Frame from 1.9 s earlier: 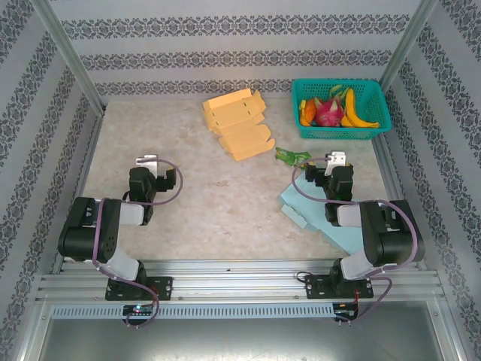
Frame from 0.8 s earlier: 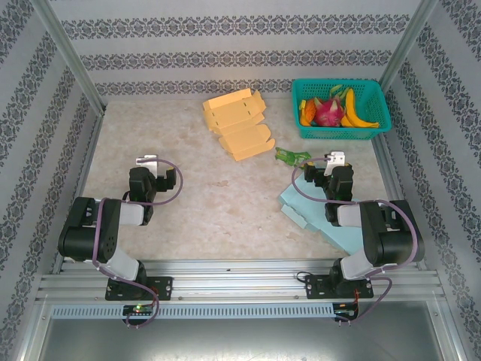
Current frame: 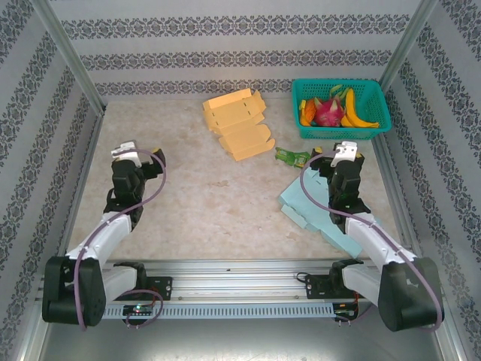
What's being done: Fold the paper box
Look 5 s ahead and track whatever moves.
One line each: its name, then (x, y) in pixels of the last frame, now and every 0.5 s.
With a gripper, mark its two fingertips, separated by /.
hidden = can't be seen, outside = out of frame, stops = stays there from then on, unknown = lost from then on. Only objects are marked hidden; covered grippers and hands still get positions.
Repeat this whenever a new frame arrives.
orange paper box: (239, 124) (239, 124) (239, 124) (239, 124) (239, 127) (230, 128) (221, 149) (226, 171) (235, 179) (237, 181) (239, 183)
robot's left gripper: (129, 156)/(156, 150) (155, 159)/(177, 147) (190, 120)/(211, 109) (196, 123)/(213, 118) (202, 123)/(203, 123) (202, 118)/(202, 118) (184, 142)/(184, 142) (185, 170)/(186, 170) (198, 169)/(198, 169) stops
robot's right gripper: (320, 149)/(349, 152) (298, 146)/(325, 148) (286, 162)/(312, 162) (288, 164)/(314, 163) (288, 164)/(314, 164) (287, 165)/(313, 165) (264, 154)/(289, 145) (239, 154)/(241, 134) (239, 147)/(238, 135) (250, 150)/(249, 139) (253, 153)/(252, 144)

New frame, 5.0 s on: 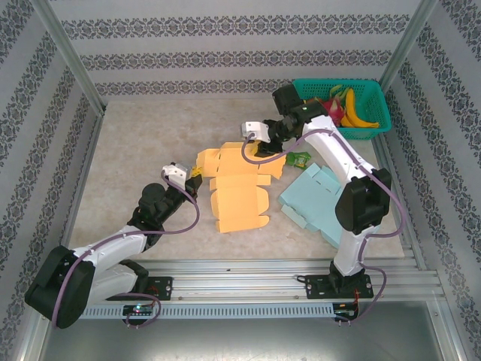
robot's left gripper: (201, 169)/(202, 169) (201, 167)/(202, 168) (182, 153)/(189, 153) (215, 147)/(219, 146) (221, 142)/(225, 141) (226, 145)/(230, 144) (200, 158)/(206, 157) (179, 175)/(190, 175) (185, 183)/(194, 183) (211, 176)/(218, 178) (199, 172)/(207, 172)
robot's right gripper: (253, 153)/(252, 144) (256, 148)/(256, 148) (260, 143)/(260, 143) (262, 146)/(262, 146) (260, 147)/(260, 147) (261, 151)/(261, 151) (255, 150)/(255, 150) (247, 156)/(247, 156) (248, 151)/(248, 151) (249, 151)/(249, 151) (254, 153)/(254, 153)

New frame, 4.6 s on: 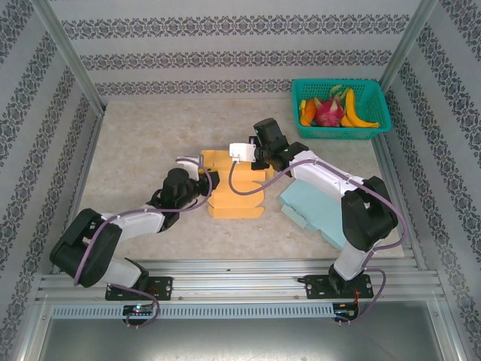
orange paper box: (237, 183) (238, 181) (239, 179) (239, 181) (240, 185) (241, 191) (243, 195) stops
robot's left gripper: (210, 171)/(217, 172) (198, 173)/(205, 173) (204, 168)/(212, 167) (205, 173)/(214, 173) (193, 184)/(204, 186) (190, 183)/(200, 185) (201, 185)/(210, 188) (206, 187)/(213, 190) (213, 189)/(220, 192) (214, 184)/(222, 187) (215, 183)/(223, 185)
robot's right gripper: (249, 151)/(249, 151) (254, 153)/(254, 153) (254, 154)/(254, 154) (254, 155)/(254, 155) (249, 156)/(249, 156) (246, 161)/(246, 161) (244, 161)/(244, 161) (245, 164)/(245, 164) stops

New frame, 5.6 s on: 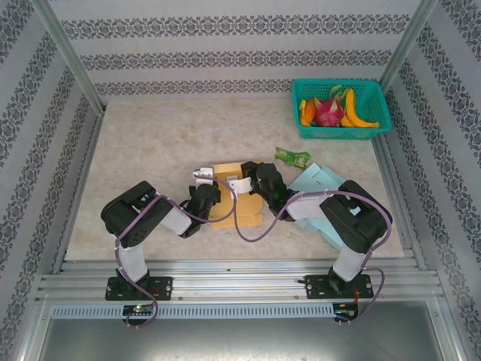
orange paper box: (237, 194) (237, 192) (238, 192) (237, 191) (232, 193) (229, 198) (227, 199) (226, 197) (226, 196) stops
robot's left gripper: (207, 177)/(211, 177) (203, 174)/(210, 174) (202, 172)/(215, 173) (210, 169)/(212, 169) (209, 170)/(210, 170) (206, 175)/(207, 175) (204, 175)/(205, 176) (200, 174)/(201, 174) stops
robot's right gripper: (243, 165)/(243, 165) (243, 163)/(243, 163) (244, 163)/(244, 163) (244, 162)/(244, 162) (244, 175)/(247, 160) (251, 159)/(265, 149) (241, 167)/(254, 167) (236, 166)/(248, 168) (228, 163)/(239, 165) (238, 174)/(250, 175) (244, 178)/(256, 179)

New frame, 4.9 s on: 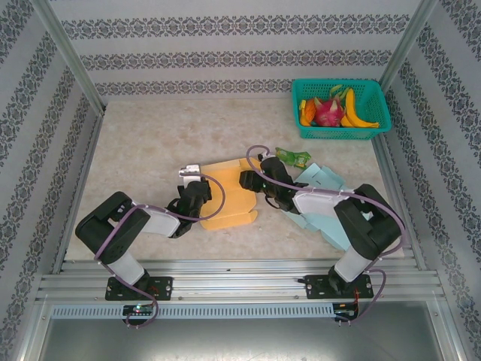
orange paper box: (227, 193) (228, 191) (228, 192) (222, 192) (213, 191) (214, 196) (215, 199) (214, 197) (220, 191) stops
robot's left gripper: (198, 176)/(199, 176) (198, 175)/(199, 175) (197, 176)/(199, 176) (193, 174)/(194, 174) (186, 175)/(187, 175) (192, 176)/(193, 176) (193, 177)/(194, 177) (191, 175)/(192, 175) (192, 177)/(193, 177) stops
robot's right gripper: (243, 176)/(256, 177) (241, 176)/(253, 176) (230, 184)/(240, 184) (232, 181)/(243, 177) (242, 176)/(252, 166) (246, 180)/(252, 171) (239, 186)/(243, 180) (230, 185)/(233, 181) (231, 172)/(234, 169) stops

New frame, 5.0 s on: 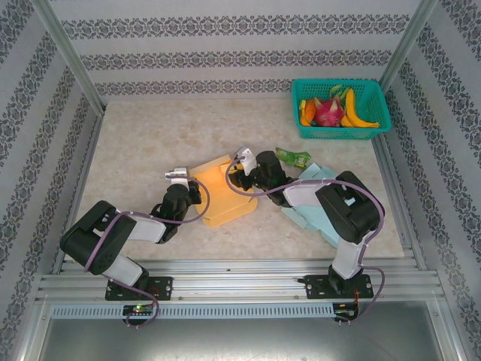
robot's left gripper: (193, 179)/(194, 179) (194, 179)/(196, 179) (195, 177)/(197, 177) (193, 176)/(195, 176) (201, 175)/(202, 176) (206, 174)/(207, 175) (206, 174)/(210, 175) (206, 176)/(211, 177) (210, 172)/(211, 172) (209, 168)/(210, 168) (207, 169)/(214, 170)
robot's right gripper: (229, 173)/(235, 168) (235, 169)/(237, 168) (240, 164)/(242, 163) (237, 168)/(249, 162) (243, 163)/(256, 159) (243, 167)/(254, 164) stops

